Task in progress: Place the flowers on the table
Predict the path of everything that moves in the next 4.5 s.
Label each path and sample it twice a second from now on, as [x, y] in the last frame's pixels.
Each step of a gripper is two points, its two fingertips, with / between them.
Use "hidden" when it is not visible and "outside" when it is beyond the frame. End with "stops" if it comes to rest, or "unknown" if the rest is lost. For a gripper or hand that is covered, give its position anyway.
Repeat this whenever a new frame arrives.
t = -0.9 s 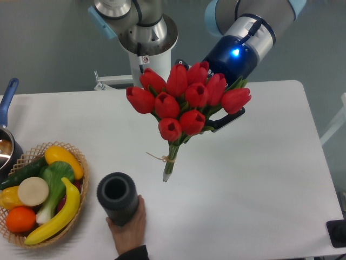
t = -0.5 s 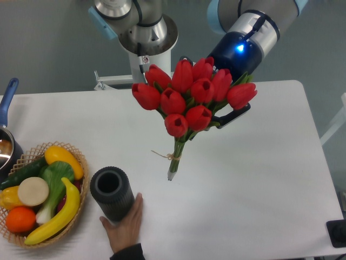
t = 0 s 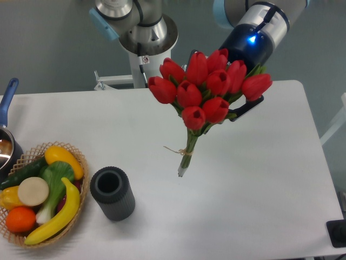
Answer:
red tulip bouquet: [206, 99] [221, 100] [247, 112] [241, 122] [219, 134] [210, 139] [216, 143] [229, 149] [234, 157] [232, 165]
gripper: [207, 132]/[184, 115] [219, 130]/[195, 114] [252, 137]/[227, 127] [253, 138]/[230, 133] [226, 144]/[206, 142] [224, 134]/[206, 132] [228, 131]/[212, 129] [243, 137]/[227, 136] [246, 141]/[230, 140] [249, 147]/[230, 145]

